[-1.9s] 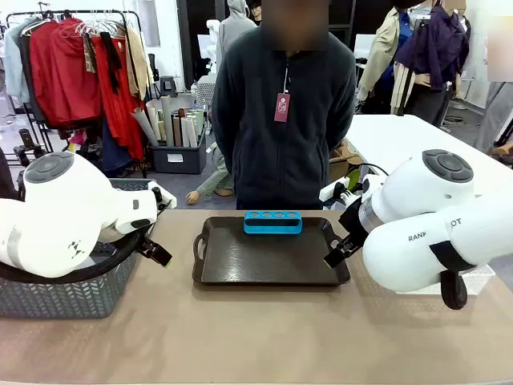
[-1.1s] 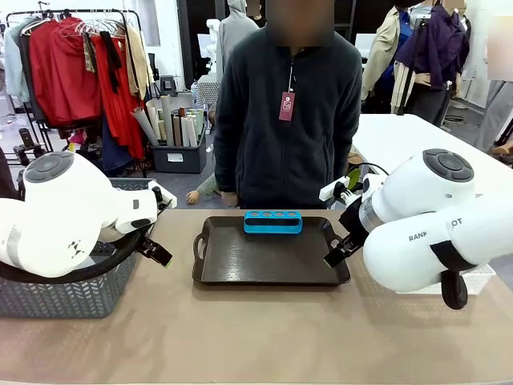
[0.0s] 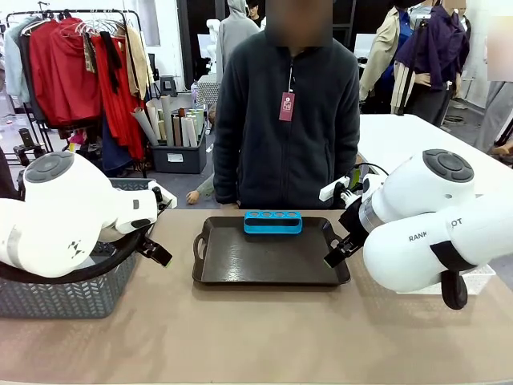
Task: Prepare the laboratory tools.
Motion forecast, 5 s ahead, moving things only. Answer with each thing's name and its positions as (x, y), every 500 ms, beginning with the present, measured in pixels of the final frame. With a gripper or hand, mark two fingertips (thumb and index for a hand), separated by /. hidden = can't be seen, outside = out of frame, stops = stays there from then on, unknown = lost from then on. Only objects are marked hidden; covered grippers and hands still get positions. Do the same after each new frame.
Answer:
robot's left gripper: (167, 264)/(142, 247) (171, 265)/(145, 249) (175, 256)/(151, 242) (169, 218)/(149, 203) (167, 175)/(147, 160) (170, 176)/(150, 161) (170, 177)/(150, 162) (172, 152)/(153, 138) (169, 137)/(150, 123) (172, 126)/(153, 112) (172, 127)/(153, 113)
robot's right gripper: (354, 244)/(329, 263) (349, 255)/(325, 274) (337, 250)/(312, 268) (348, 206)/(324, 220) (367, 168)/(345, 177) (368, 167)/(347, 177) (369, 167)/(347, 176) (370, 135)/(348, 143) (379, 111)/(358, 118) (392, 109)/(372, 115) (390, 109)/(370, 115)

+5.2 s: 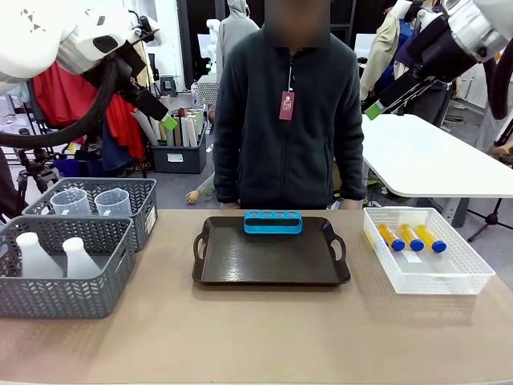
yellow test tube with blue cap: (430, 238) (430, 238) (427, 238) (420, 223) (379, 166) (321, 100) (301, 62) (282, 25) (275, 14) (282, 78) (294, 179)
hand on the left: (237, 213)/(231, 220) (239, 213)/(232, 220) (240, 213)/(233, 219) (240, 213)/(234, 219) (238, 213)/(231, 219) (233, 214)/(226, 220) (228, 214)/(222, 221) (223, 215)/(217, 221) (222, 215)/(215, 221) (225, 214)/(219, 220) (230, 212)/(224, 218)
hand on the right: (341, 211)/(345, 217) (370, 196)/(381, 200) (405, 217)/(420, 223) (418, 222)/(434, 228) (378, 161)/(391, 158) (321, 97)/(327, 87) (307, 57)/(308, 51) (294, 16)/(288, 14) (288, 2)/(280, 0) (291, 65)/(285, 61) (297, 169)/(295, 163)
robot's left gripper: (172, 127)/(153, 113) (171, 128)/(152, 114) (135, 150)/(110, 134) (89, 165)/(58, 154) (50, 192)/(16, 185) (48, 196)/(14, 189) (47, 205)/(13, 199) (41, 221)/(5, 216) (32, 237)/outside (38, 246)/(0, 243) (40, 247)/(6, 245)

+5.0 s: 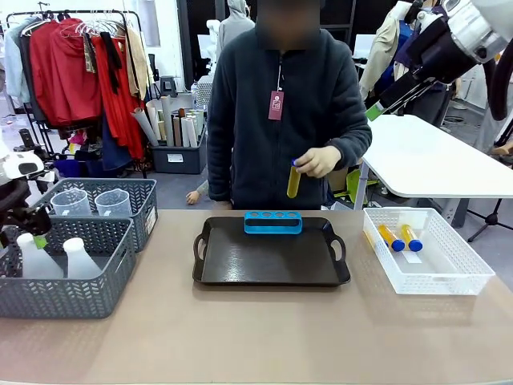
yellow test tube with blue cap: (294, 179) (293, 201) (293, 213) stops
yellow test tube with blue cap: (410, 237) (410, 237) (410, 237) (410, 237) (411, 237) (411, 237) (387, 174) (333, 98) (277, 30) (272, 13) (275, 7)
translucent white conical flask: (38, 262) (37, 263) (37, 261) (34, 237) (30, 175) (40, 122) (41, 118) (61, 111) (93, 100) (159, 119) (199, 141)
hand on the left: (230, 212)/(224, 218) (237, 209)/(231, 216) (241, 208)/(235, 214) (241, 210)/(235, 217) (242, 211)/(235, 217) (239, 209)/(232, 216) (234, 209)/(227, 215) (230, 210)/(223, 217) (227, 212)/(220, 218) stops
hand on the right: (297, 169)/(295, 163) (295, 192)/(293, 186) (300, 205)/(296, 198) (323, 193)/(320, 191) (369, 193)/(387, 202) (405, 237)/(424, 241) (379, 163)/(395, 166) (332, 85)/(336, 85) (281, 18)/(272, 12) (283, 1)/(274, 0) (287, 0)/(278, 0)
robot's left gripper: (40, 247)/(6, 245) (33, 250)/(16, 250) (33, 250)/(17, 249) (29, 222)/(12, 221) (24, 153)/(5, 150) (32, 96)/(14, 92) (32, 93)/(14, 89) (34, 93)/(16, 88) (82, 76)/(66, 70) (158, 95)/(145, 88) (202, 120)/(191, 113)

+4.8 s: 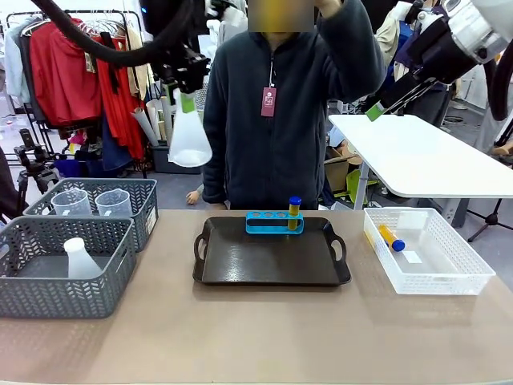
yellow test tube with blue cap: (274, 6) (276, 8) (275, 72) (275, 136) (275, 181) (278, 197) (281, 213) stops
yellow test tube with blue cap: (391, 237) (391, 237) (391, 237) (391, 237) (391, 237) (391, 237) (391, 237) (391, 237) (391, 237) (393, 237) (389, 202)
translucent white conical flask: (189, 134) (215, 152) (222, 168) (229, 183) (229, 190) (218, 186) (208, 182) (208, 180) (222, 190) (256, 208) (263, 211)
hand on the left: (226, 213)/(220, 220) (227, 213)/(220, 220) outside outside outside outside (239, 208)/(233, 214) (240, 211)/(234, 217) outside (236, 206)/(231, 213) (238, 210)/(232, 216)
hand on the right: (286, 0)/(277, 0) (289, 0)/(279, 0) (284, 64)/(276, 62) (279, 128)/(273, 125) (283, 170)/(276, 165) (298, 177)/(288, 173) (313, 184)/(299, 181) (337, 191)/(346, 195) (391, 229)/(406, 233) (389, 237)/(409, 241) (385, 194)/(402, 198)
robot's left gripper: (187, 110)/(175, 103) (215, 131)/(204, 124) (224, 142)/(213, 135) (227, 151)/(216, 144) (233, 170)/(223, 165) (209, 160)/(198, 155) (207, 162)/(196, 157) (207, 161)/(197, 156) (224, 172)/(215, 166) (259, 191)/(251, 184) (268, 194)/(261, 188)

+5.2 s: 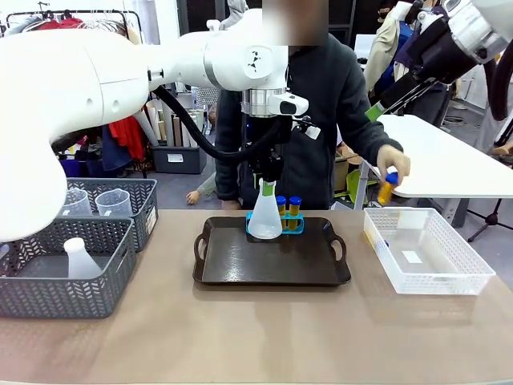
yellow test tube with blue cap: (388, 188) (328, 107) (303, 62) (286, 30) (281, 9) hidden hidden (280, 32) (272, 115) (267, 202) (269, 213)
translucent white conical flask: (265, 213) (279, 217) (286, 233) (290, 245) (291, 249) stops
hand on the left: (239, 211)/(232, 217) (237, 211)/(230, 218) (233, 210)/(227, 217) (230, 210)/(223, 217) (228, 211)/(222, 217) (228, 211)/(221, 217) (228, 210)/(222, 217) (231, 210)/(225, 217) (236, 209)/(230, 215) (237, 206)/(232, 213) (239, 206)/(233, 213)
hand on the right: (384, 177)/(399, 181) (329, 103)/(337, 95) (301, 58)/(304, 47) (289, 22)/(283, 13) (293, 4)/(281, 1) outside outside (286, 26)/(281, 21) (268, 107)/(269, 97) (269, 193)/(264, 188) (277, 200)/(271, 196)
robot's left gripper: (269, 195)/(262, 189) (284, 199)/(278, 192) (288, 218)/(282, 210) (293, 233)/(288, 225) (293, 232)/(288, 222) (296, 232)/(285, 214) (290, 221)/(280, 203) (263, 205)/(246, 186) (229, 191)/(206, 171) (185, 169)/(156, 154) (186, 170)/(154, 156)

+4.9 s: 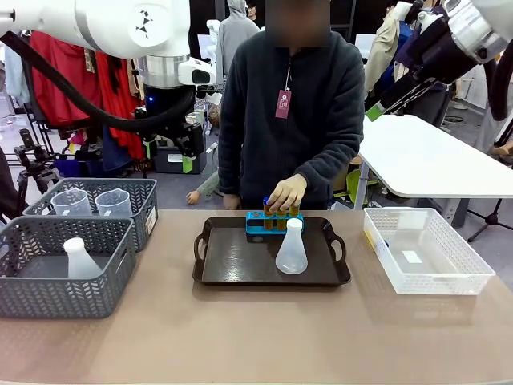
yellow test tube with blue cap: (376, 239) (376, 239) (376, 239) (376, 239) (376, 239) (376, 239) (378, 240) (383, 238) (385, 199) (367, 134) (357, 110)
hand on the right: (272, 207)/(268, 202) (298, 173)/(286, 169) (319, 194)/(316, 195) (339, 212)/(344, 217) (357, 220)/(363, 226) (375, 228)/(382, 235) (381, 233)/(392, 242) (385, 234)/(401, 244) (386, 198)/(399, 196) (368, 133)/(378, 122) (354, 105)/(362, 97)
robot's left gripper: (186, 170)/(155, 156) (184, 171)/(153, 158) (160, 170)/(129, 161) (145, 174)/(112, 169) (133, 185)/(100, 182) (123, 195)/(88, 196) (124, 207)/(91, 209) (124, 212)/(92, 213) (127, 215)/(96, 216) (122, 215)/(106, 215) (118, 215)/(113, 215)

